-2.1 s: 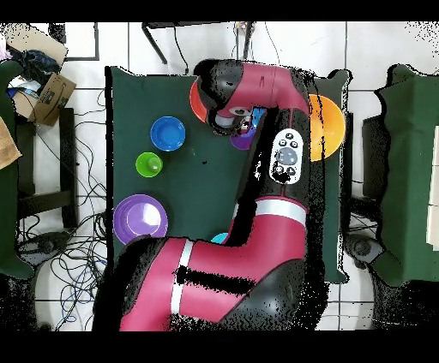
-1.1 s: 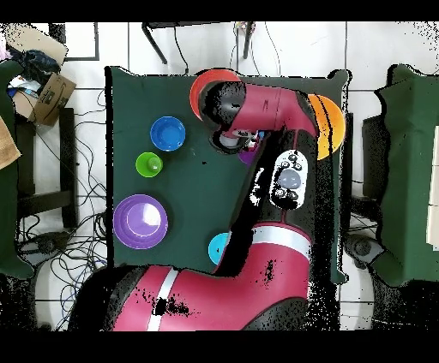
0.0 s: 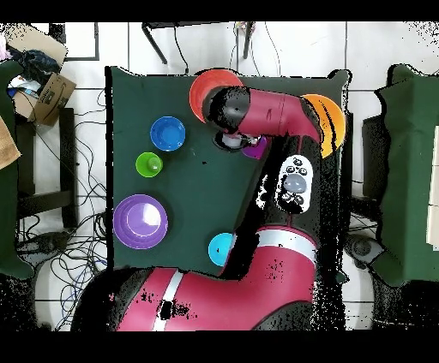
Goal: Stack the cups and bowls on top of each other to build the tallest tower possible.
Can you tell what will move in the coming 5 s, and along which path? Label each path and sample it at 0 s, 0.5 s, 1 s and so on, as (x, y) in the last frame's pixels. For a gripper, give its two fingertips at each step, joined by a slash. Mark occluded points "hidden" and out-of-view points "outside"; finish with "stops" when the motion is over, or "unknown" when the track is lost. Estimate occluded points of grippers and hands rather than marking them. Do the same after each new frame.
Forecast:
small purple cup: (254, 145) (253, 145) (243, 152) (229, 174) (220, 186) (213, 187) (211, 185) stops
gripper: (245, 140)/(245, 140) (245, 139)/(245, 139) (231, 146)/(231, 146) (216, 172)/(216, 172) (208, 183)/(208, 183) (197, 184)/(208, 188) (192, 183)/(204, 187) (190, 179)/(203, 183) (194, 162)/(207, 165) (209, 143)/(222, 146) (224, 127)/(237, 130)

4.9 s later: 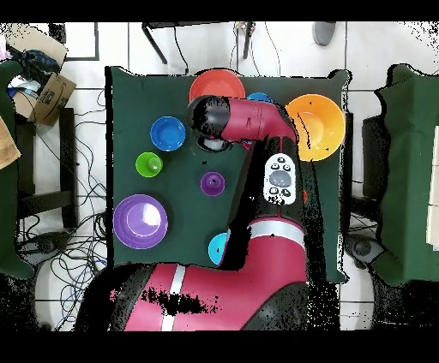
gripper: (219, 133)/(232, 136) (232, 121)/(245, 123) (246, 112)/(258, 115) (249, 107)/(262, 110) (249, 109)/(261, 113) (252, 105)/(266, 110) (266, 96)/(280, 101) (273, 94)/(287, 99) (279, 97)/(292, 102) (283, 111)/(295, 116) (287, 120)/(299, 124)

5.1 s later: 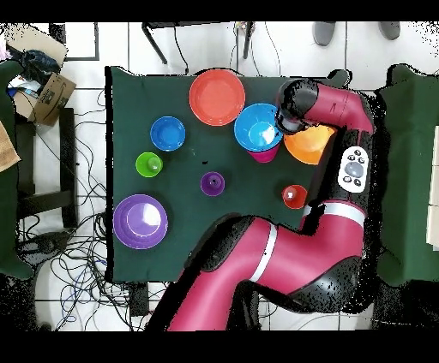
large blue bowl: (259, 127) (261, 127) (259, 126) (261, 123) (261, 123) (261, 123) (261, 123) (261, 123) (261, 123) hidden (265, 114)
large orange bowl: (316, 131) (319, 133) (322, 135) (322, 134) (324, 132) (326, 128) (319, 124) (308, 114) (285, 102) (249, 99) (223, 103)
gripper: (288, 121)/(300, 125) (290, 121)/(302, 125) (298, 120)/(300, 120) (298, 119)/(300, 120) (299, 122)/(300, 123) (294, 122)/(294, 122) (287, 119)/(287, 119) (276, 107)/(276, 107) (254, 94)/(254, 94) (216, 94)/(216, 94) (194, 94)/(194, 94)

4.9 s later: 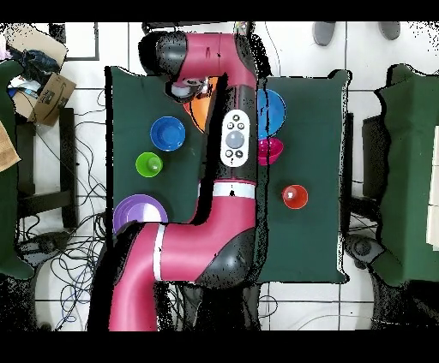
large blue bowl: (261, 114) (272, 115) stops
large orange bowl: (226, 102) (218, 102) (218, 98) (217, 95) (213, 99) (212, 98) (204, 93) (196, 87) (193, 84) (203, 85) (211, 88)
coral red bowl: (210, 97) hidden (199, 95) (198, 95) hidden hidden hidden hidden hidden hidden hidden
gripper: (196, 94)/(196, 94) (192, 90)/(192, 90) (191, 89)/(191, 89) (187, 91)/(187, 91) (187, 90)/(187, 90) (186, 88)/(186, 88) (176, 86)/(176, 86) (166, 85)/(166, 85) (166, 81)/(166, 81) (177, 80)/(177, 80) (185, 85)/(185, 85)

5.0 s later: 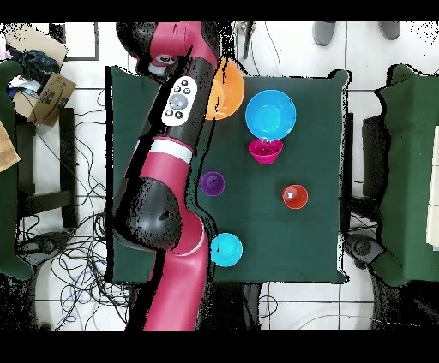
large blue bowl: (271, 115) (271, 115) (271, 115) (273, 116) (275, 116) (276, 116) (276, 117) (278, 118) (281, 118) stops
large orange bowl: (211, 88) (215, 95) (216, 97) (219, 100) (221, 104) (220, 113) (221, 115) (222, 118) (225, 124) (227, 132) (229, 139)
small pink bowl: (265, 151) (265, 151) (265, 151) (265, 151) (265, 151) (265, 151) (265, 151) (265, 151) (267, 151) (270, 152) (275, 160)
gripper: (184, 84)/(184, 84) (190, 86)/(190, 86) (193, 84)/(193, 84) (196, 86)/(196, 86) (195, 99)/(195, 99) (196, 109)/(196, 109) (196, 110)/(196, 110) (197, 111)/(197, 111) (200, 115)/(200, 115) (203, 125)/(203, 125) (206, 130)/(206, 130)

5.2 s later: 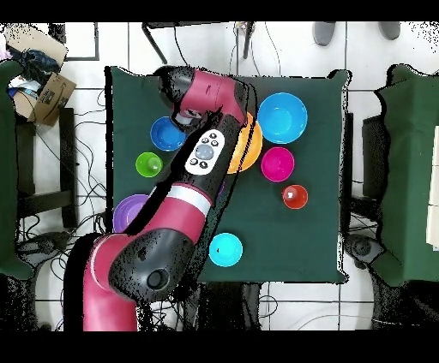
gripper: (206, 130)/(206, 130) (210, 123)/(210, 123) (210, 124)/(210, 124) (210, 123)/(210, 123) (210, 123)/(210, 123) (207, 119)/(219, 123) (208, 118)/(220, 122) (206, 125)/(217, 128) (203, 124)/(215, 127) (197, 101)/(210, 104) (191, 77)/(204, 82)

